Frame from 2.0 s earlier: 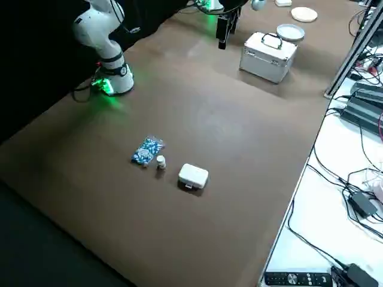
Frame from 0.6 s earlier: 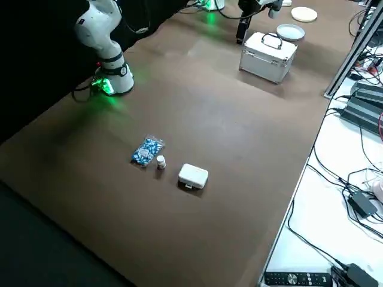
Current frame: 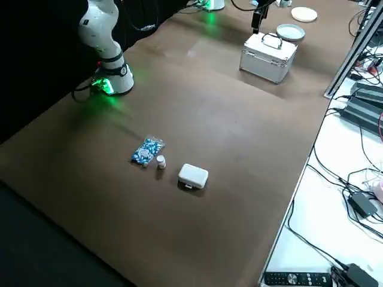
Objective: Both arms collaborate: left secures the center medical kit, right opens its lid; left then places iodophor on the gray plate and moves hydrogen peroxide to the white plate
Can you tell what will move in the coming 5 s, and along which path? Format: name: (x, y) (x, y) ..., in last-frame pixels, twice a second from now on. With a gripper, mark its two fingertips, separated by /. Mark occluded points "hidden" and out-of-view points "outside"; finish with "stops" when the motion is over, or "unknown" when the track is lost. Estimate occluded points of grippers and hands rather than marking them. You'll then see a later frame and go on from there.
left gripper: (255, 33)/(259, 22) (261, 33)/(265, 22) (266, 33)/(270, 23) (269, 36)/(272, 26) (270, 39)/(273, 29) (269, 41)/(273, 31) (268, 43)/(272, 32) (268, 44)/(272, 33) (267, 46)/(271, 34) stops
right gripper: outside outside (272, 22)/(287, 28) (269, 30)/(285, 36) (268, 35)/(283, 41) (268, 37)/(283, 43) stops

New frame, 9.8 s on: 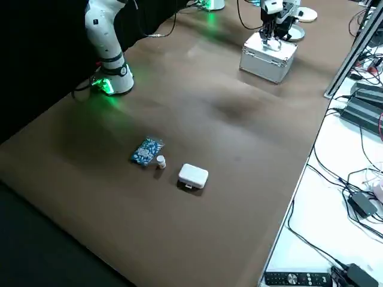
left gripper: (265, 44)/(267, 41) (266, 42)/(268, 40) (266, 41)/(268, 38) (266, 39)/(268, 37) (265, 38)/(267, 36) (262, 42)/(264, 40) (259, 46)/(261, 43) (256, 49)/(259, 46) (255, 50)/(257, 47) (253, 52)/(257, 48) (253, 57)/(258, 48)

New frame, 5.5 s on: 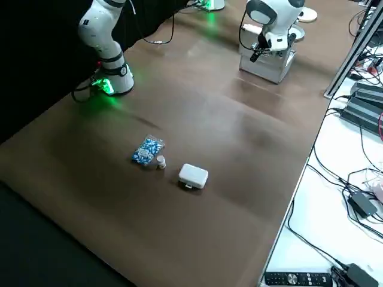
left gripper: (252, 61)/(259, 49) (247, 60)/(254, 47) (240, 60)/(248, 46) (233, 60)/(242, 45) (234, 58)/(242, 43) stops
right gripper: (269, 39)/(284, 45) (270, 39)/(285, 45) (271, 36)/(286, 42) (272, 30)/(287, 35) (266, 29)/(280, 34) (260, 28)/(274, 34) (257, 31)/(270, 36) (256, 34)/(268, 39) (256, 36)/(267, 40) stops

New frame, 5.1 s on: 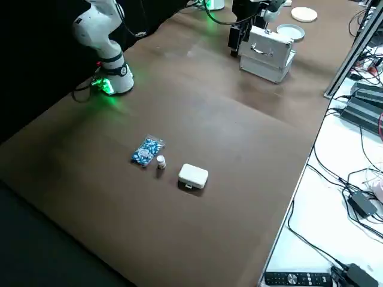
right gripper: (256, 39)/(264, 42) (257, 40)/(264, 43) (258, 41)/(263, 43) (258, 41)/(263, 43) (259, 38)/(264, 40) (266, 34)/(272, 36) (279, 28)/(286, 30) (292, 23)/(299, 25) outside outside outside

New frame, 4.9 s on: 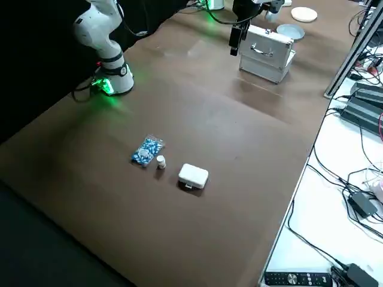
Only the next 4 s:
small bottle with orange cap: hidden hidden hidden (311, 1) (309, 2) (307, 4) (306, 6) stops

